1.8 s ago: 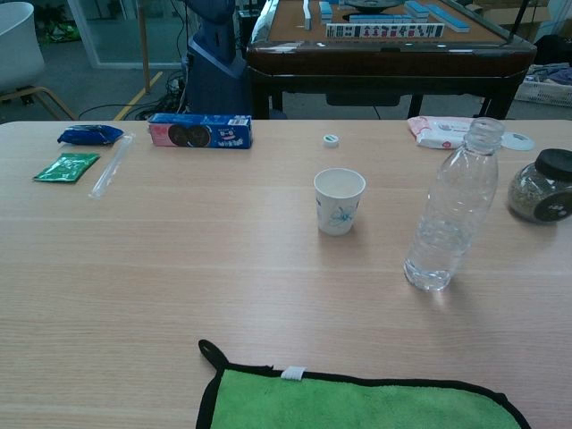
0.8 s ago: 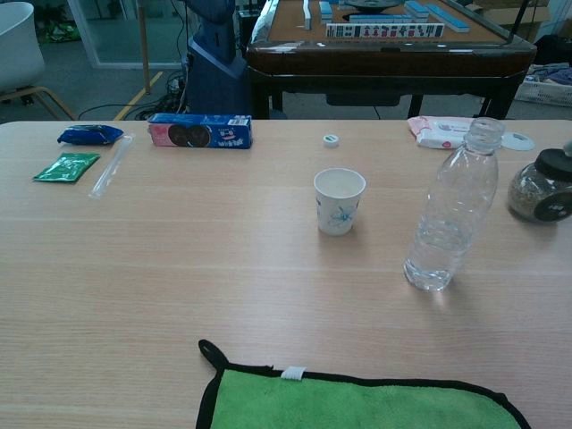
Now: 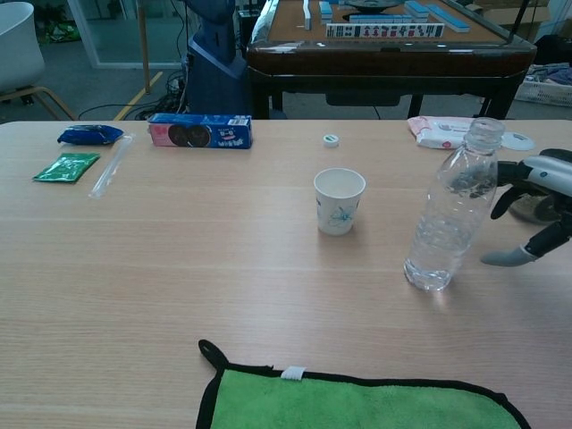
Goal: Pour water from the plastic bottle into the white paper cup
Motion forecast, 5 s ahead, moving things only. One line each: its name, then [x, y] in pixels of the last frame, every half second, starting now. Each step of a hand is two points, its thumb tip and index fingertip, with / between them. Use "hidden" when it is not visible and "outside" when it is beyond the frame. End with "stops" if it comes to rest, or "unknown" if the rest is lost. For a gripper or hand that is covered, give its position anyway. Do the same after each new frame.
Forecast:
clear plastic bottle: [452, 210] [446, 213] [438, 215] [436, 215] [443, 202] [446, 180] [440, 158] [434, 146] [435, 146] [434, 149] [426, 154]
five-fingered robot hand: [481, 259]/[450, 186] [451, 267]/[422, 193] [432, 272]/[404, 201] [426, 271]/[406, 203] [427, 258]/[416, 190] [434, 236]/[420, 171] [440, 208]/[417, 150] [443, 187]/[419, 137] [448, 179]/[423, 132] [452, 176]/[423, 132] [448, 178]/[415, 137]

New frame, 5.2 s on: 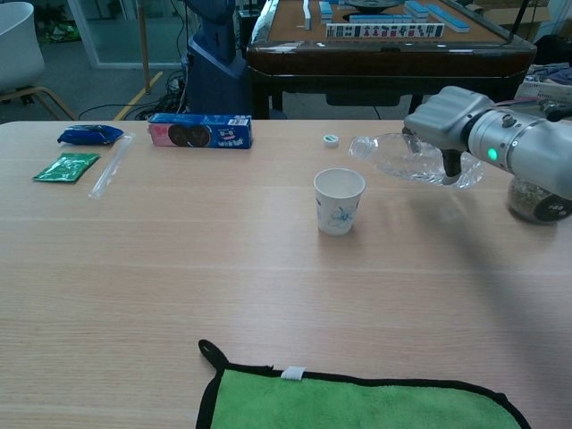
clear plastic bottle: [420, 158] [413, 154] [409, 147] [405, 144] [403, 141] [405, 139] [412, 145] [408, 145] [431, 157] [437, 173] [436, 173]
five-fingered robot hand: [443, 182]/[409, 141] [444, 172]/[405, 137] [444, 161]/[403, 130] [443, 152]/[400, 126] [442, 146]/[399, 121] [443, 147]/[401, 119] [431, 173]/[403, 129] [408, 187]/[400, 146] [414, 203]/[417, 157] [423, 224]/[417, 166] [444, 213]/[424, 146]

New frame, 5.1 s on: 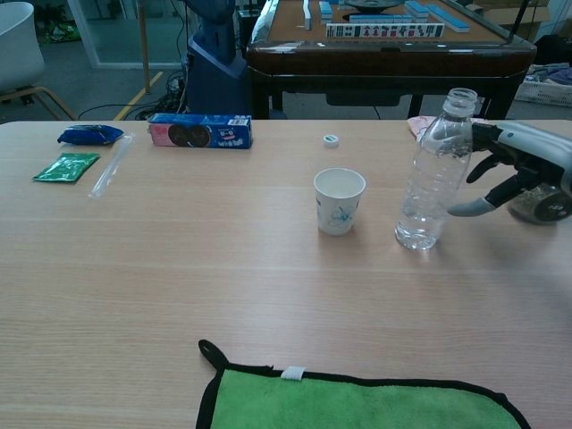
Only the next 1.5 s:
five-fingered robot hand: [447, 211]/[425, 143] [506, 207]/[477, 122] outside outside

